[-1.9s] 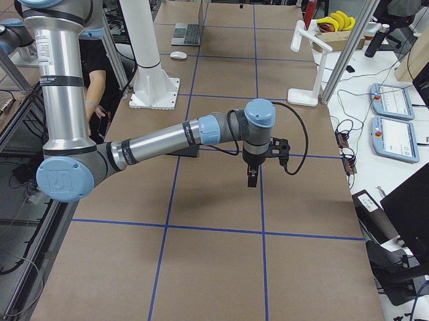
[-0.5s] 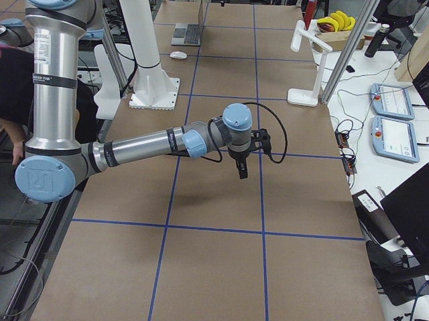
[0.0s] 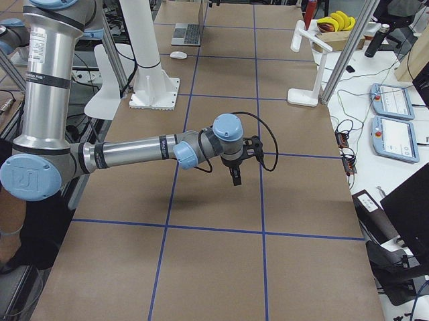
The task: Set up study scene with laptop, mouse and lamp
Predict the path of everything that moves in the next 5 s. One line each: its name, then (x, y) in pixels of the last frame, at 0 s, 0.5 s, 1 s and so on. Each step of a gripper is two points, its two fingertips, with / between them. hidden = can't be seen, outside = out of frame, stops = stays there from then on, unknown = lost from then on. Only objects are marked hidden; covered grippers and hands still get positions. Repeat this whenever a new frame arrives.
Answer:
robot's left gripper: (216, 6)/(209, 7) (207, 11)/(199, 10) (202, 16)/(193, 14) (202, 19)/(191, 17) (202, 18)/(191, 16) (204, 17)/(193, 15) (206, 14)/(196, 12) (205, 13)/(199, 13) (205, 12)/(201, 11) (203, 11)/(203, 11) (205, 9)/(204, 9)

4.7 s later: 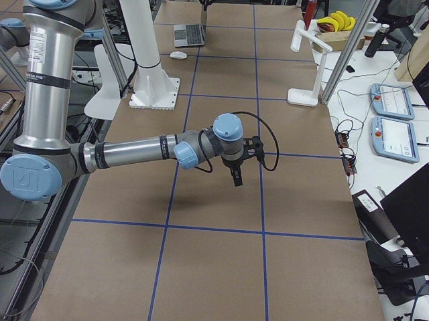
grey laptop: (191, 33) (199, 33) (208, 33) (214, 34) stops
robot's left gripper: (204, 10)/(203, 10) (206, 7)/(206, 7) (215, 5)/(214, 5) (229, 9)/(228, 9) (237, 11)/(236, 11) (238, 12)/(234, 12) (237, 11)/(229, 11) (235, 11)/(227, 12) (233, 13)/(223, 13) (231, 16)/(221, 16) (229, 18)/(222, 18)

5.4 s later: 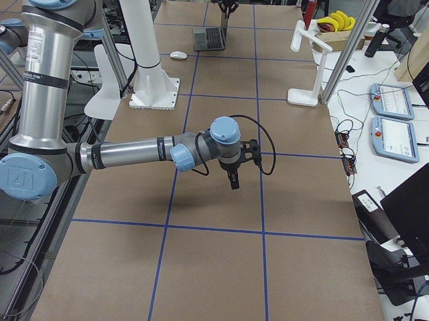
grey laptop: (212, 35) (213, 36) (214, 38) (216, 41) (220, 47) (224, 54) (230, 58) (237, 61) (245, 64) (247, 67) (247, 69)
robot's left gripper: (227, 18)/(224, 18) (225, 17)/(225, 17) (226, 16)/(225, 16) (231, 16)/(231, 16) (239, 18)/(238, 18) (240, 28)/(239, 28) (244, 32)/(244, 32) (252, 33)/(252, 33) (260, 38)/(260, 38) (263, 43)/(263, 43) (263, 50)/(262, 50)

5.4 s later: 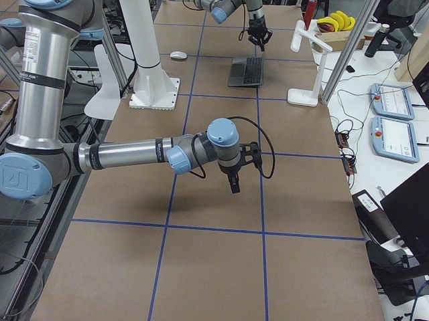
robot's left gripper: (262, 51)/(262, 51) (262, 51)/(262, 51) (263, 50)/(261, 50) (266, 43)/(252, 47) (244, 34)/(230, 38) (220, 23)/(212, 28) (204, 32)/(203, 38) (197, 32)/(197, 39) stops
robot's right gripper: (232, 168)/(236, 189) (232, 168)/(236, 189) (233, 167)/(237, 188) (232, 167)/(237, 188) (232, 166)/(236, 187) (224, 154)/(227, 174) (213, 118)/(215, 136) (202, 104)/(203, 120) (191, 124)/(191, 140) (187, 133)/(187, 149) (184, 137)/(184, 151)

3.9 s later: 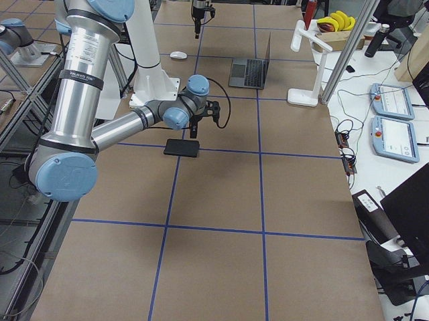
black mouse pad: (182, 148) (182, 148) (182, 148) (182, 148) (182, 148) (182, 148) (182, 148) (182, 147) (185, 145) (193, 141) (204, 134)
robot's right gripper: (192, 120)/(193, 137) (187, 133)/(187, 148) (184, 136)/(185, 151) (180, 140)/(181, 154) (179, 143)/(180, 156) (178, 146)/(179, 156) (178, 147)/(179, 157) (178, 148)/(179, 156) (179, 151)/(179, 151) (184, 144)/(184, 144) (197, 134)/(197, 134)

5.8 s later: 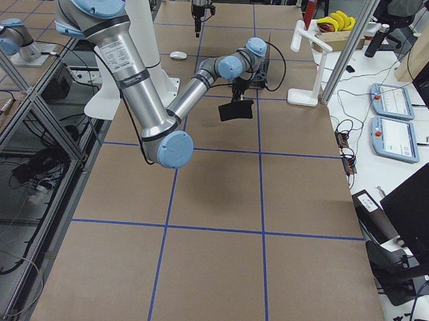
black mouse pad: (236, 110) (240, 100) (243, 93) (241, 110) (240, 114) stops
robot's left gripper: (196, 32)/(197, 37) (196, 33)/(197, 38) (196, 34)/(197, 39) (194, 35)/(195, 41) (188, 38)/(189, 45) (182, 44)/(181, 51) (182, 48)/(179, 54) (181, 50)/(178, 56) (179, 50)/(177, 57) stops
robot's right gripper: (233, 104)/(233, 104) (241, 86)/(241, 86) (241, 82)/(241, 83) (240, 78)/(243, 85) (242, 86)/(250, 99) (243, 88)/(251, 100) stops

